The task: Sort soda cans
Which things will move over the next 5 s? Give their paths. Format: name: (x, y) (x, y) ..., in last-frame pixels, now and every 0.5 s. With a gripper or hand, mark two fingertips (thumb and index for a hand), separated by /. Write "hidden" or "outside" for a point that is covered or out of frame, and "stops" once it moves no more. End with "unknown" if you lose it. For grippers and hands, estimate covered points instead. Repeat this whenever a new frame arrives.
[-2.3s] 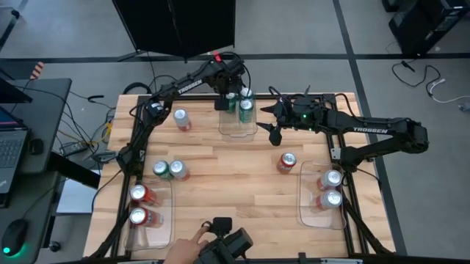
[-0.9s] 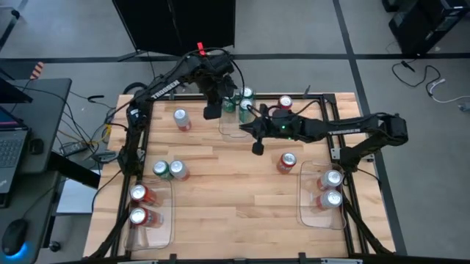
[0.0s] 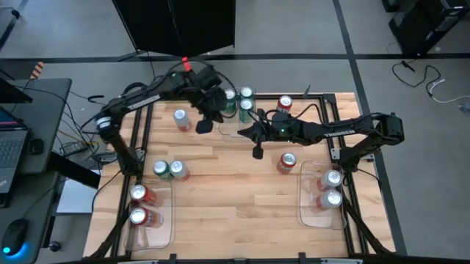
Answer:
robot's left gripper: (222, 121)/(222, 121) (186, 127)/(186, 127) (172, 147)/(172, 147) (162, 162)/(162, 162) (161, 161)/(163, 165) (158, 158)/(163, 169) (156, 161)/(162, 172) (165, 159)/(168, 165) (167, 164)/(169, 166) (157, 162)/(164, 171) (155, 162)/(164, 172)
robot's right gripper: (238, 133)/(238, 133) (237, 139)/(237, 139) (236, 141)/(236, 141) stops

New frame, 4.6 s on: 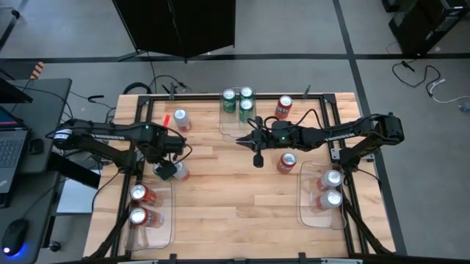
robot's left gripper: (155, 160)/(163, 170) (156, 164)/(164, 174) (160, 159)/(167, 170) (159, 162)/(166, 172) (158, 163)/(166, 173) (158, 164)/(163, 172) (160, 163)/(162, 166) (156, 159)/(159, 160) (154, 167)/(156, 168) (147, 168)/(158, 173) (146, 166)/(156, 173)

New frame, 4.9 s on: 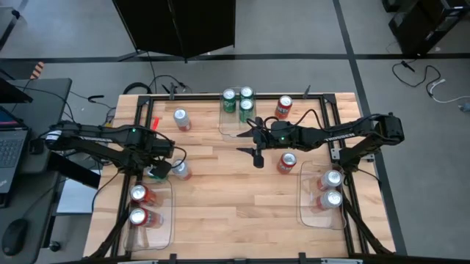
green soda can: (157, 172) (159, 172) (162, 168) (161, 168) (158, 170) (155, 173) (155, 174) (155, 172) (157, 172) (162, 166) (171, 156)
silver soda can: (182, 170) (182, 170) (182, 170) (182, 170) (182, 170) (182, 170) (182, 170) (182, 170) (182, 170) (186, 168) (194, 161)
robot's left gripper: (146, 167)/(156, 173) (152, 164)/(161, 171) (159, 149)/(167, 156) (160, 151)/(167, 157) (159, 159)/(164, 164) (160, 162)/(161, 163) (158, 161)/(158, 161) (164, 167)/(166, 168) (157, 158)/(166, 165) (164, 161)/(173, 167) (176, 142)/(185, 149)
robot's right gripper: (237, 149)/(238, 137) (237, 150)/(238, 136) (237, 150)/(237, 136) (237, 150)/(237, 135) (237, 150)/(237, 136) (237, 148)/(237, 137) (236, 149)/(236, 141) (235, 153)/(234, 147) (235, 155)/(234, 145) stops

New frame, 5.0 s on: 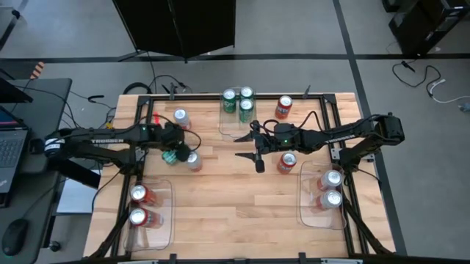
green soda can: (171, 156) (189, 153) (196, 158) (197, 157) (198, 158) (199, 159) (200, 160) (206, 158) (217, 136) (226, 112) (231, 110)
silver soda can: (194, 161) (210, 162) (214, 169) (210, 176) (207, 180) (206, 182) stops
robot's left gripper: (176, 142)/(185, 149) (204, 144)/(208, 150) (206, 152)/(208, 156) (185, 161)/(185, 161) (176, 158)/(176, 158) (184, 158)/(184, 158) (187, 158)/(187, 158) (193, 153)/(193, 153) (191, 139)/(191, 139) (192, 135)/(192, 135) (193, 134)/(193, 134)
robot's right gripper: (235, 153)/(235, 142) (236, 151)/(235, 140) (231, 164)/(231, 153) (219, 160)/(219, 160) (216, 160)/(217, 157) (213, 164)/(214, 150) (211, 166)/(212, 153) (217, 164)/(217, 152) (229, 143)/(230, 130) (239, 118)/(239, 105) (241, 115)/(238, 104)

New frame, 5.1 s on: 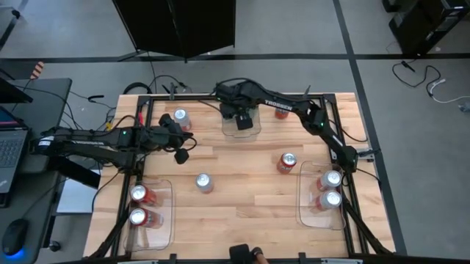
hand on the right: (253, 263)/(258, 254) (245, 260)/(250, 252) (237, 257)/(245, 247) outside outside outside outside outside outside outside outside
robot's left gripper: (193, 134)/(193, 134) (194, 136)/(194, 136) (194, 136)/(194, 136) (194, 136)/(194, 136) (195, 135)/(195, 135) (200, 139)/(200, 139) (204, 145)/(204, 145) (201, 156)/(201, 156) (194, 158)/(194, 158) stops
robot's right gripper: (241, 116)/(239, 104) (233, 116)/(232, 104) (224, 111)/(223, 97) (223, 108)/(222, 96) (213, 156)/(212, 156) (211, 156)/(211, 156) (218, 166)/(218, 166) (203, 179)/(204, 169) (197, 186)/(203, 166) (199, 190)/(204, 172) (199, 188)/(203, 176)

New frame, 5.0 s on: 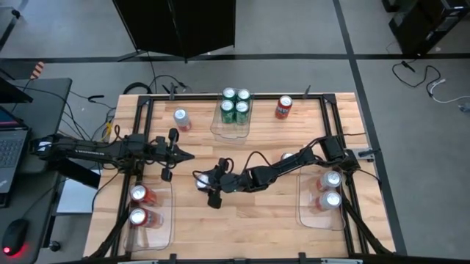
silver soda can: (204, 184) (239, 178) (275, 172) (293, 173) (298, 176) (302, 178) (301, 174) (291, 170) stops
red soda can: (286, 163) (286, 163) (286, 163) (286, 163) (286, 163) (286, 163) (285, 163) (278, 160) (273, 158) stops
clear plastic bin: (320, 195) (320, 195) (320, 195) (320, 195) (320, 195) (320, 195) (317, 193) (308, 191) (304, 189) stops
robot's right gripper: (199, 188)/(203, 176) (226, 174)/(235, 162) (270, 173)/(280, 162) (289, 176)/(300, 166) (294, 179)/(304, 170) (296, 184)/(305, 173) (298, 170)/(309, 162) (282, 172)/(292, 164) (279, 167)/(290, 162) (283, 171)/(300, 165) (281, 169)/(298, 161)

